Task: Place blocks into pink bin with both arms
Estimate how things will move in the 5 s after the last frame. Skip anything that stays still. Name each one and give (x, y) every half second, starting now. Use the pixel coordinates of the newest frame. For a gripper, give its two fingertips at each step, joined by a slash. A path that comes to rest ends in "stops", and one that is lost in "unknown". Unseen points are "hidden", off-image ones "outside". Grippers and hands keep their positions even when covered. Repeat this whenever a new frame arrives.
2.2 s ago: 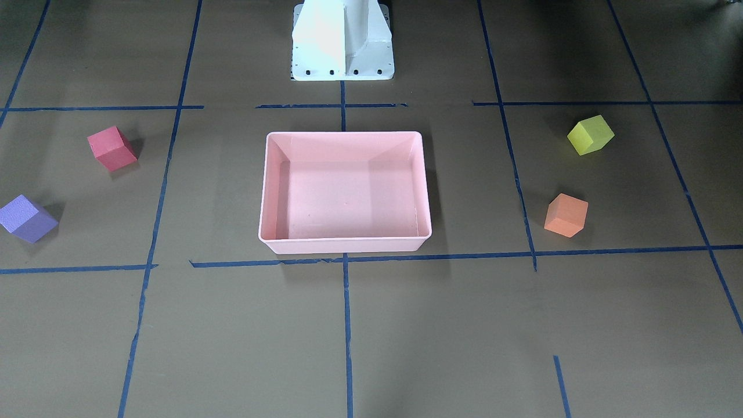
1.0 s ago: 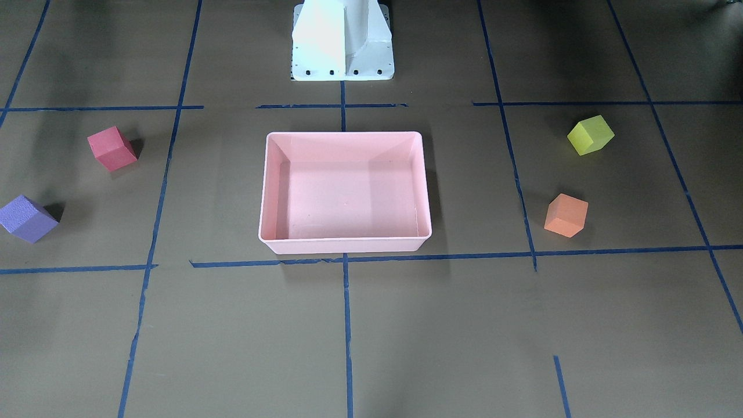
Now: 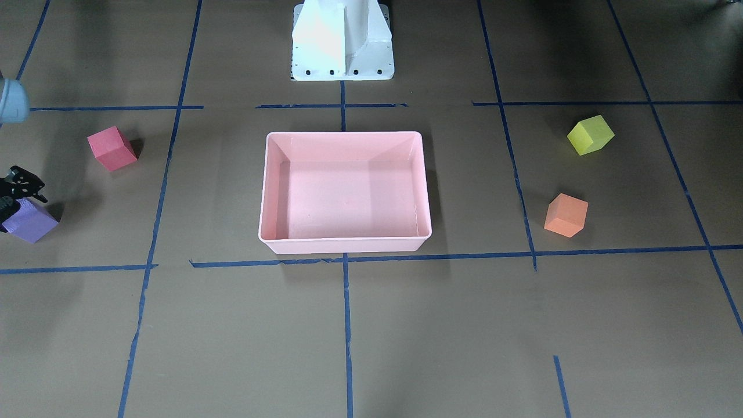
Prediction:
purple block: (28, 219) (52, 226) (76, 233) (159, 224) (245, 214) (331, 204) (341, 203) stops
robot's left gripper: outside/(741, 94) outside/(741, 94) outside/(741, 94) outside/(741, 95) outside/(741, 96) outside/(742, 118) (721, 162)/(676, 143) (638, 190)/(598, 172) (599, 204)/(561, 191) (590, 215)/(552, 203) (584, 218)/(546, 206)
robot's right gripper: (42, 199)/(4, 228) (47, 209)/(22, 229) (89, 219)/(61, 237) (209, 184)/(178, 192) (311, 160)/(281, 158) (338, 158)/(293, 154) (285, 177)/(236, 180) (199, 188)/(146, 199) (138, 184)/(84, 199) (131, 184)/(77, 199) (129, 183)/(76, 198)

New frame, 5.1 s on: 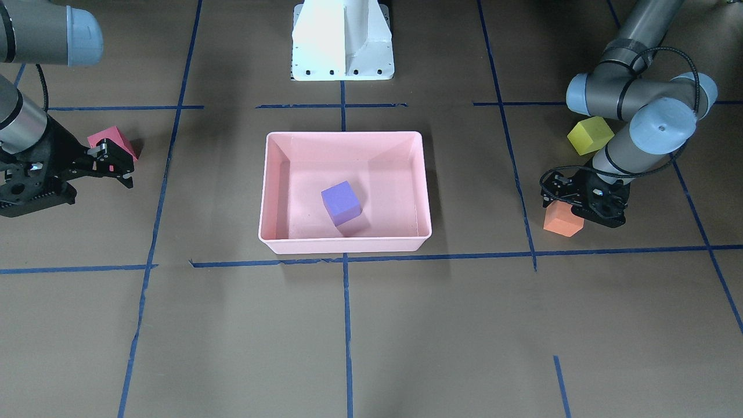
orange block: (565, 215) (524, 200) (482, 185) (441, 169) (386, 172) (362, 173) stops
red block: (113, 149) (113, 149) (113, 149) (113, 149) (113, 149) (114, 148) (117, 147) (127, 144) (137, 141) (193, 138) (257, 146)
robot's left gripper: (581, 218)/(546, 206) (569, 225)/(543, 216) (539, 221)/(511, 212) (455, 175)/(426, 170) (404, 147)/(362, 144) (402, 145)/(359, 142) (402, 145)/(360, 143) (404, 145)/(361, 143) (418, 150)/(375, 144) (487, 164)/(445, 150) (574, 168)/(533, 148)
robot's right gripper: (129, 183)/(75, 198) (112, 178)/(59, 194) (60, 158)/(7, 176) (43, 143)/outside (78, 137)/(34, 158) (125, 137)/(83, 153) (135, 138)/(95, 153) (136, 140)/(99, 154) (148, 137)/(122, 147) (204, 139)/(176, 145) (274, 125)/(244, 126)

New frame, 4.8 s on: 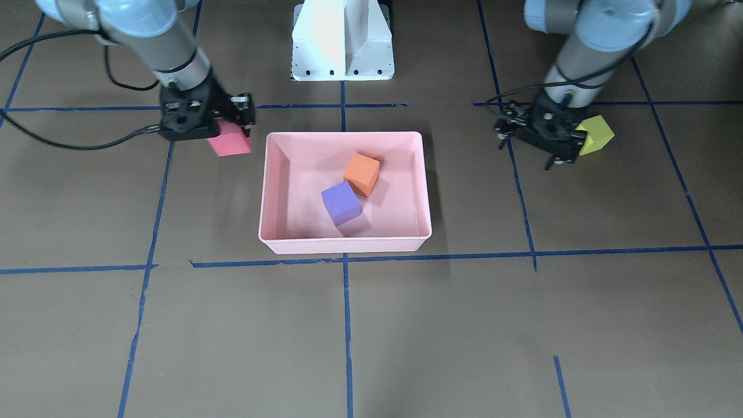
red block: (229, 136) (293, 159) (306, 169) (294, 171) stops
yellow block: (591, 135) (591, 135) (591, 135) (591, 135) (591, 135) (591, 135) (591, 135) (581, 134) (563, 133) (508, 158) (444, 190)
robot's left gripper: (542, 169)/(500, 151) (595, 161)/(556, 141) (624, 141)/(584, 132) (631, 128)/(597, 132) (620, 122)/(586, 127) (611, 128)/(578, 134) (602, 138)/(570, 143) (590, 140)/(568, 142) (569, 139)/(547, 138) (518, 156)/(493, 153) (442, 155)/(413, 153)
robot's right gripper: (246, 133)/(216, 136) (304, 124)/(272, 123) (318, 122)/(274, 121) (307, 122)/(263, 121) (302, 121)/(258, 121) (298, 122)/(254, 122) (296, 123)/(252, 123) (296, 123)/(252, 122) (291, 121)/(246, 122) (260, 131)/(212, 137) (208, 145)/(157, 156)

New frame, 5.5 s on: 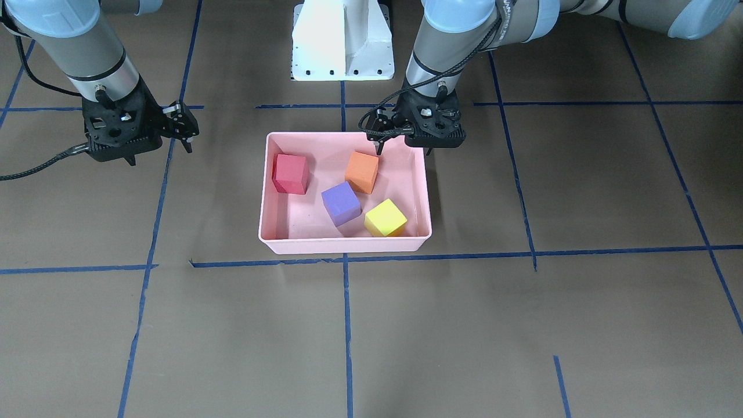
robot's left gripper: (424, 158)/(379, 158) (470, 162)/(425, 155) (593, 175)/(546, 160) (730, 159)/(684, 144) outside outside stops
robot's right gripper: (187, 149)/(135, 161) (138, 148)/(85, 163) outside outside outside stops

